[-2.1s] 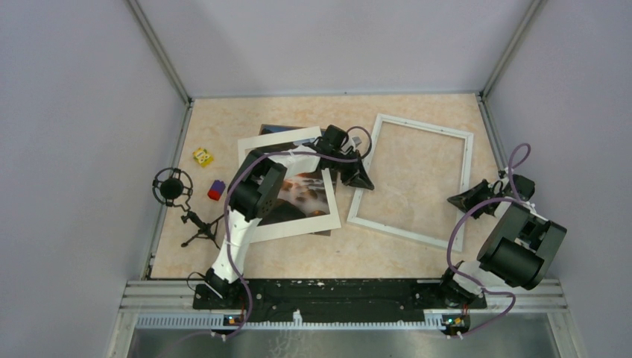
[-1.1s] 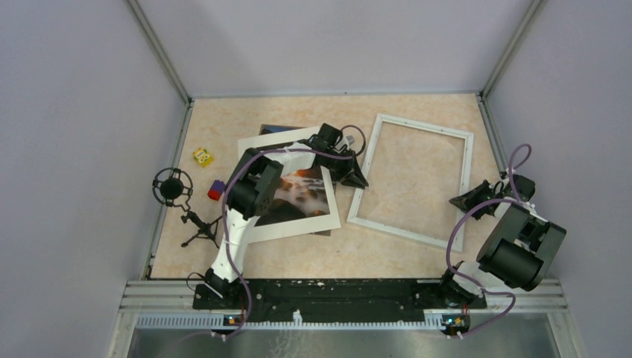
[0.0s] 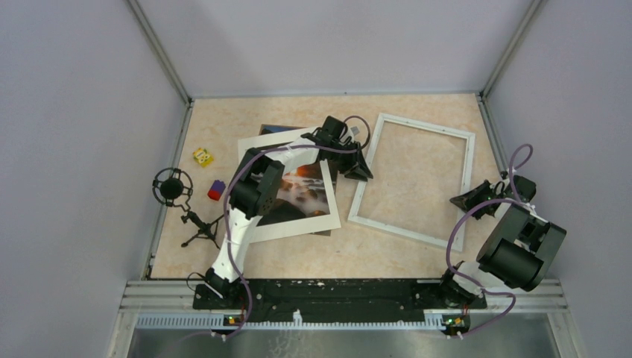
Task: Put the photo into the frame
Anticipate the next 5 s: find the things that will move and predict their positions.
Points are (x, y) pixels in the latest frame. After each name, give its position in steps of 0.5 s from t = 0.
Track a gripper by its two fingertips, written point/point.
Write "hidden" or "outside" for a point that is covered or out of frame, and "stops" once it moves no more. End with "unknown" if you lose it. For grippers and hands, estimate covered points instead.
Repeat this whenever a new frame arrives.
robot's left gripper: (369, 179)/(373, 177) (373, 176)/(373, 176) (373, 176)/(375, 174) (376, 176)/(379, 175) (378, 179)/(380, 178) (376, 176)/(376, 176) (373, 171)/(373, 171) (376, 167)/(376, 167) stops

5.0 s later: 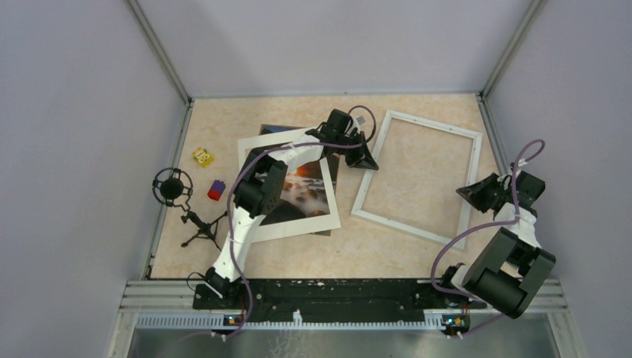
robot's left gripper: (377, 166)/(377, 166) (377, 164)/(377, 164) (378, 165)/(378, 165) (378, 167)/(378, 167) (379, 170)/(379, 170) (379, 169)/(379, 169) (376, 168)/(377, 168) (374, 170)/(386, 165) (369, 169)/(390, 166) (364, 170)/(388, 169) (359, 169)/(383, 169)
robot's right gripper: (460, 191)/(460, 191) (462, 187)/(462, 188) (462, 189)/(462, 189) (462, 191)/(462, 191) (462, 193)/(462, 193) (463, 194)/(465, 196) (469, 191)/(473, 197) (469, 187)/(476, 195) (465, 185)/(472, 193) stops

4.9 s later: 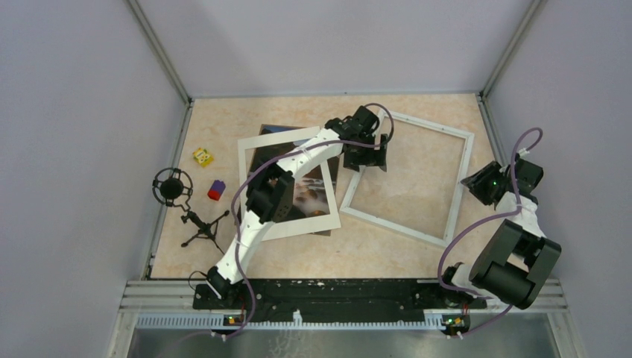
cream mat border: (285, 184) (285, 184) (285, 184) (285, 184) (285, 184) (285, 184) (285, 184) (284, 183) (280, 182) (276, 178) (369, 138)
robot's left gripper: (359, 170)/(384, 169) (348, 165)/(373, 165) (331, 188)/(348, 185) (350, 206)/(365, 202) (319, 192)/(338, 186) (287, 220)/(307, 210) (288, 234)/(307, 223) (288, 234)/(307, 223) (288, 234)/(307, 223) (287, 224)/(306, 216) (286, 155)/(308, 153)
robot's right gripper: (463, 181)/(470, 189) (457, 181)/(464, 188) (397, 182)/(411, 186) (390, 180)/(408, 184) (383, 167)/(400, 173) (322, 188)/(337, 192) (327, 201)/(341, 205) (321, 203)/(332, 209) (319, 194)/(325, 198) (319, 188)/(319, 188) (399, 143)/(399, 143)

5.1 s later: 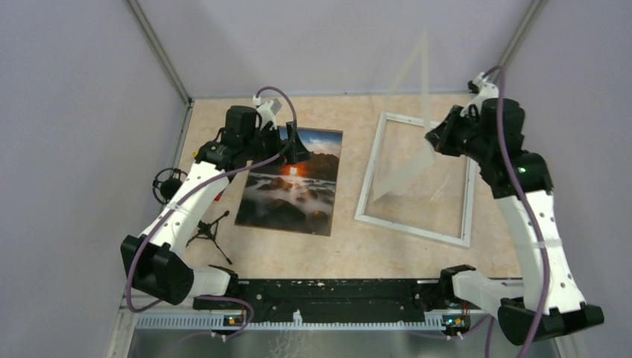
cream mat border: (404, 123) (431, 154) (424, 168) (421, 171) (425, 172) (425, 168) (422, 168) (422, 174) stops
robot's left gripper: (290, 158)/(311, 156) (296, 168)/(319, 168) (282, 174)/(308, 173) (279, 178)/(305, 177) (280, 177)/(305, 177) (281, 178)/(306, 178) (281, 178)/(306, 178) (282, 179)/(307, 178) (282, 179)/(307, 178) (286, 182)/(311, 181) (288, 203)/(310, 197)
robot's right gripper: (428, 134)/(428, 134) (461, 138)/(461, 138) (391, 167)/(391, 167) (386, 167)/(386, 167) (394, 159)/(394, 159) (385, 151)/(385, 151) (389, 163)/(389, 162) (393, 171)/(395, 169) (375, 177)/(398, 166) (370, 183)/(391, 182) (338, 194)/(354, 198)

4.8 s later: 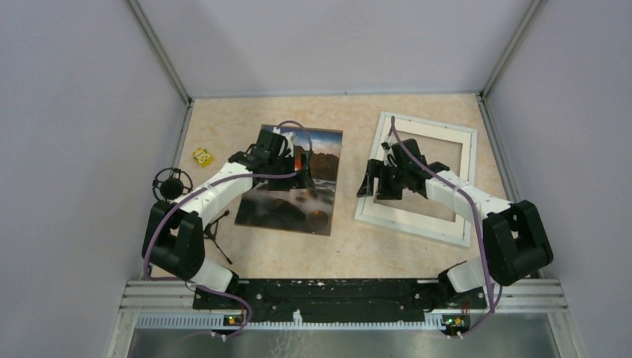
robot's left gripper: (290, 188)/(313, 187) (289, 216)/(310, 207) stops
robot's right gripper: (359, 194)/(376, 196) (322, 210)/(336, 217) (320, 221)/(329, 228) (320, 226)/(330, 232) (322, 227)/(330, 232) (321, 227)/(328, 231) (318, 224)/(327, 229) (316, 218)/(326, 223) (319, 222)/(328, 227) (314, 214)/(323, 219) (320, 211)/(321, 211)

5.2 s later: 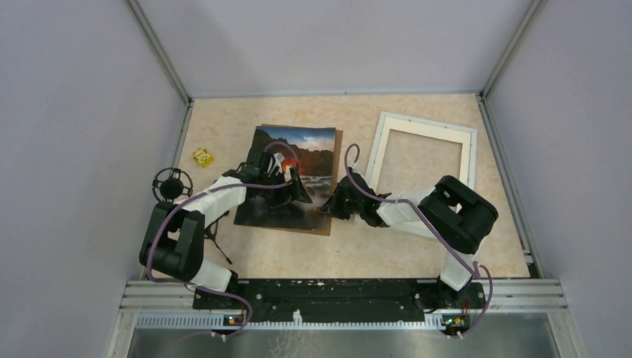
sunset landscape photo: (287, 177) (369, 150) (473, 141) (447, 180) (432, 183) (425, 180) (421, 177) (419, 175) stops
robot's left gripper: (291, 210)/(311, 201) (295, 150)/(315, 147) (300, 163)/(321, 160) (300, 174)/(321, 171) (299, 179)/(319, 176) (300, 179)/(321, 176) (301, 180)/(321, 176) (301, 179)/(321, 176) (301, 180)/(321, 177) (302, 180)/(322, 177) (312, 191)/(329, 185)
robot's right gripper: (320, 209)/(320, 209) (385, 151)/(385, 151) (503, 131)/(503, 131) (422, 153)/(422, 153) (385, 172)/(385, 172) (382, 164)/(383, 164) (379, 168)/(379, 168) (386, 167)/(386, 167) (389, 168)/(389, 168) (378, 188)/(396, 168) (365, 190)/(394, 189)

